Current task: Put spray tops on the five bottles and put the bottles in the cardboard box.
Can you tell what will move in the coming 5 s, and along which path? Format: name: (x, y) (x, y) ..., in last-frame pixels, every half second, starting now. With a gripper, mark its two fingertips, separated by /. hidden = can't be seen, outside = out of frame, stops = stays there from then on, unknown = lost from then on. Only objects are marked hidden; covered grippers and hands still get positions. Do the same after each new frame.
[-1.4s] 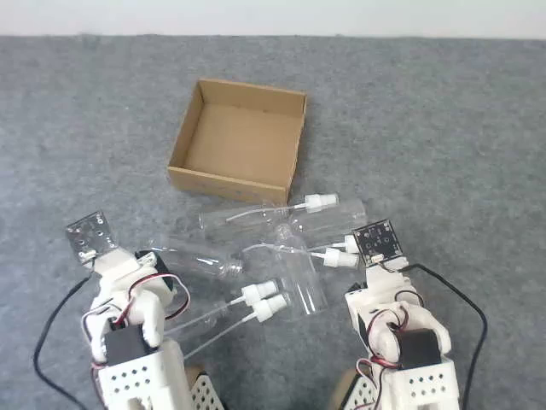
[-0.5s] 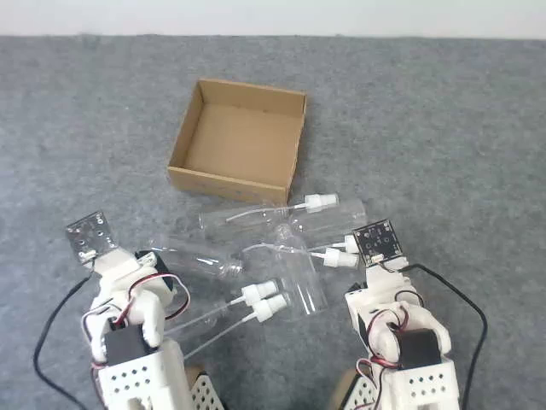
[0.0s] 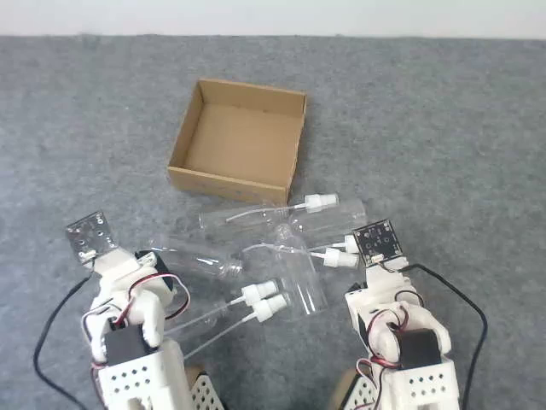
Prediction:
right gripper: (360, 289)/(367, 287) (360, 289)/(367, 287) (360, 289)/(367, 287) (360, 289)/(367, 287) (360, 288)/(367, 286) (359, 282)/(367, 280) (361, 250)/(370, 247) (376, 220)/(387, 216) (340, 227)/(365, 213) (301, 247)/(335, 227) (277, 266)/(315, 243)

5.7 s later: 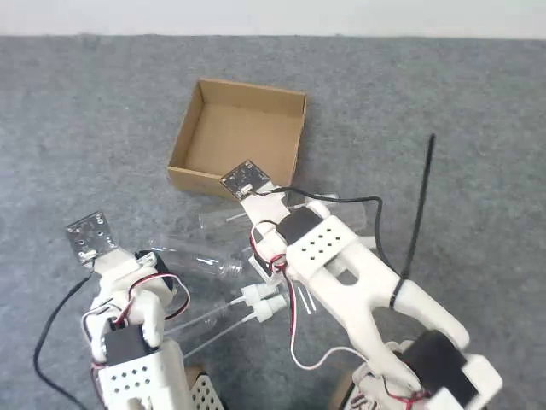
clear plastic bottle: (299, 272) (299, 270) (299, 270) (294, 264) (297, 251) (320, 234) (345, 222) (358, 216) (372, 210) (386, 205) (396, 204)
left gripper: (142, 268)/(148, 266) (142, 268)/(148, 266) (142, 268)/(148, 266) (142, 268)/(148, 266) (142, 268)/(148, 266) (142, 268)/(148, 266) (142, 268)/(148, 266) (144, 251)/(150, 249) (147, 234)/(153, 232) (149, 214)/(155, 213) (156, 202)/(161, 201)
right gripper: (276, 283)/(317, 261) (282, 287)/(319, 267) (284, 285)/(318, 269) (278, 276)/(313, 260) (278, 258)/(315, 241) (296, 236)/(336, 223) (317, 219)/(360, 210) (332, 210)/(376, 203) (346, 202)/(392, 196) (361, 195)/(408, 192) (370, 192)/(419, 190)

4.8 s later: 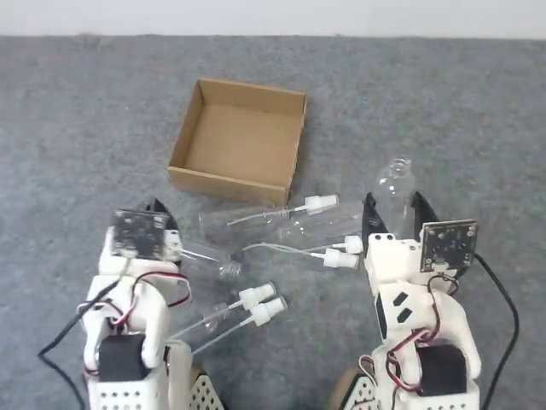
clear plastic bottle: (395, 203) (398, 204) (401, 204) (404, 203) (406, 203) (406, 203) (406, 203) (406, 203) (406, 203) (399, 200) (374, 205)
white spray top with tube: (240, 302) (240, 302) hidden hidden hidden (240, 305) (241, 303) (258, 276) hidden (286, 182) (261, 153)
left gripper: (151, 200)/(156, 198) (163, 204)/(169, 204) (194, 233)/(205, 240) (226, 261)/(241, 276) (245, 280)/(263, 299) (247, 286)/(261, 305) (252, 291)/(259, 303) (269, 261)/(278, 272) (271, 217)/(286, 228) (283, 177)/(302, 189) (253, 143)/(280, 155)
right gripper: (369, 192)/(417, 190) (372, 192)/(421, 190) (376, 192)/(424, 191) (379, 191)/(427, 191) (381, 190)/(429, 191) (381, 190)/(429, 191) (381, 190)/(429, 191) (381, 190)/(429, 191) (381, 190)/(429, 191) (373, 187)/(421, 187) (348, 195)/(393, 191)

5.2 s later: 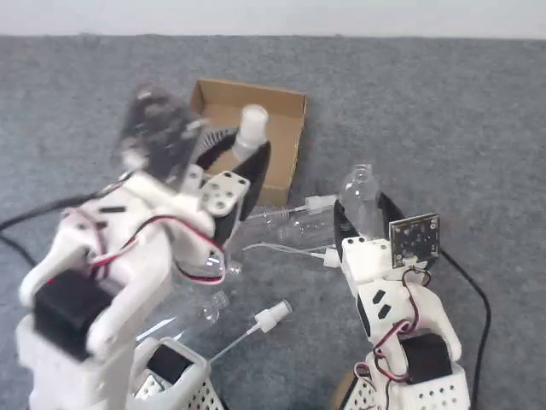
clear plastic bottle: (363, 207) (348, 208) (327, 211) (301, 219) (286, 224) (277, 228) (274, 230) (270, 232) (270, 232) (270, 232) (267, 235)
white spray top with tube: (251, 141) (232, 131) (167, 134) (142, 148) (160, 156) (173, 159) (183, 157) (191, 157) (196, 162) (195, 161) (196, 156)
left gripper: (240, 129)/(270, 141) (218, 120)/(251, 126) (150, 132)/(181, 124) (125, 147)/(153, 138) (139, 157)/(170, 148) (152, 160)/(184, 152) (164, 158)/(194, 149) (174, 157)/(203, 149) (181, 160)/(210, 154) (178, 158)/(207, 153) (179, 155)/(208, 149)
right gripper: (337, 199)/(381, 192) (321, 205)/(364, 194) (300, 212)/(342, 196) (274, 218)/(313, 195) (260, 226)/(298, 201) (253, 232)/(289, 205) (249, 235)/(285, 207) (247, 238)/(282, 208) (247, 238)/(282, 208) (247, 238)/(282, 208) (243, 242)/(277, 211)

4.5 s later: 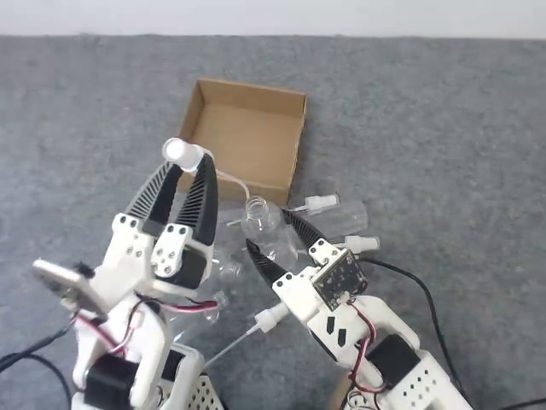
white spray top with tube: (195, 161) (196, 156) (197, 152) (192, 155) (190, 156) (183, 157) (174, 160) (176, 163) (186, 168) (183, 177) (185, 182)
left gripper: (178, 158)/(207, 153) (179, 155)/(208, 149) (179, 153)/(208, 144) (174, 156)/(203, 148) (172, 157)/(202, 149) (163, 159)/(194, 151) (153, 162)/(185, 154) (156, 166)/(188, 157) (167, 171)/(199, 162) (162, 180)/(196, 172) (163, 183)/(198, 177)

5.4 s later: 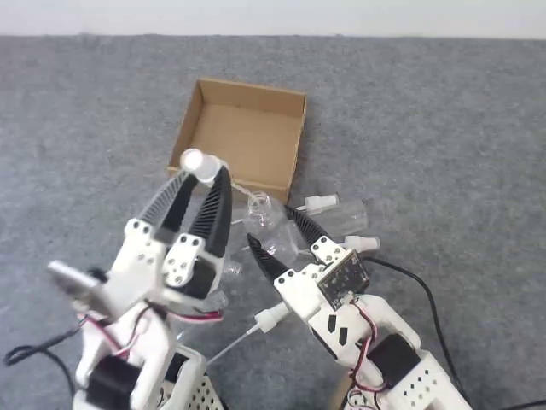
white spray top with tube: (212, 172) (235, 183) (253, 197) (253, 199) (253, 199) (253, 201) (253, 203) (253, 204) (253, 204) (253, 206) (275, 220)
left gripper: (193, 169)/(224, 166) (218, 178)/(248, 177) (235, 181)/(265, 189) (235, 180)/(260, 188) (235, 179)/(257, 185) (212, 177)/(244, 182) (188, 175)/(231, 179) (170, 172)/(218, 174) (162, 170)/(205, 165) (184, 173)/(225, 171) (220, 181)/(260, 190)

